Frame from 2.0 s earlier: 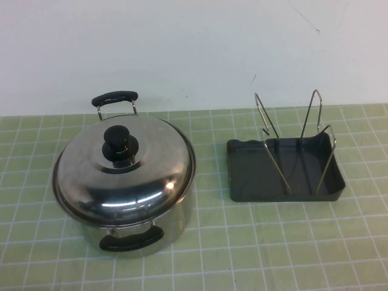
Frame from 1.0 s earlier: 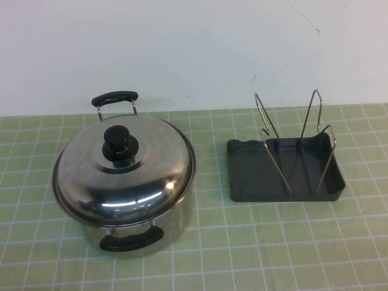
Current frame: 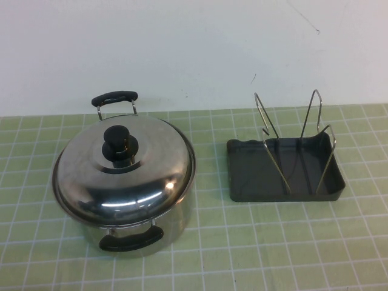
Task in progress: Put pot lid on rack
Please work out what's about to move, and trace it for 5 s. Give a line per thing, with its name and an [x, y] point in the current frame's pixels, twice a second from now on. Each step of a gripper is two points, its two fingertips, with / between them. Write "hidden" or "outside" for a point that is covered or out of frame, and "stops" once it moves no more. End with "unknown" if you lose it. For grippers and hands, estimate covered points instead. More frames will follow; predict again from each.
steel pot lid with black knob: [124, 169] [124, 169] [124, 169] [124, 169] [124, 169] [124, 169] [124, 169] [124, 169] [138, 163] [163, 145] [182, 119]
robot's left gripper: outside outside outside outside [85, 138]/[86, 139] [85, 129]/[127, 140] [103, 122]/[138, 129] [117, 121]/[146, 127] [132, 112]/[150, 117] [131, 66]/[145, 66] [149, 47]/[164, 49]

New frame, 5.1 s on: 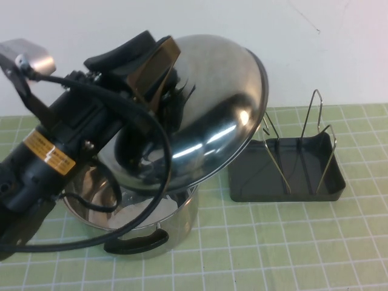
steel pot lid with black knob: [186, 114] [201, 115] [205, 114] [215, 104] [232, 80] [259, 57] [284, 73] [286, 98] [290, 117] [295, 124] [294, 124]
robot's left gripper: [158, 36]/[174, 39] [167, 33]/[181, 35] [172, 37]/[187, 40] [177, 45]/[192, 49] [166, 36]/[190, 40] [76, 21]/[76, 21] [101, 106]/[101, 106] [94, 106]/[94, 106] [93, 106]/[93, 106] [46, 91]/[46, 91] outside
robot's right gripper: outside [336, 115]/[337, 128] [261, 88]/[264, 103] [231, 77]/[231, 81] [231, 82]/[233, 84] [285, 60]/[289, 56] [268, 79]/[273, 77] [266, 105]/[270, 103] [272, 116]/[286, 108] outside outside

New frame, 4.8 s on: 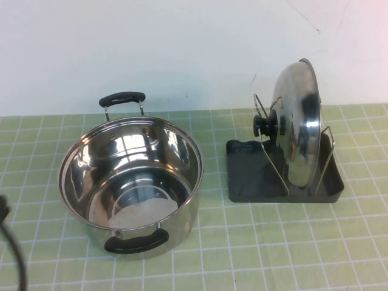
robot's left gripper: outside outside outside [31, 236]/[31, 236] [62, 261]/[63, 261] [69, 267]/[69, 268] [69, 267]/[69, 268] [70, 268]/[70, 268] [24, 237]/[24, 237] outside outside

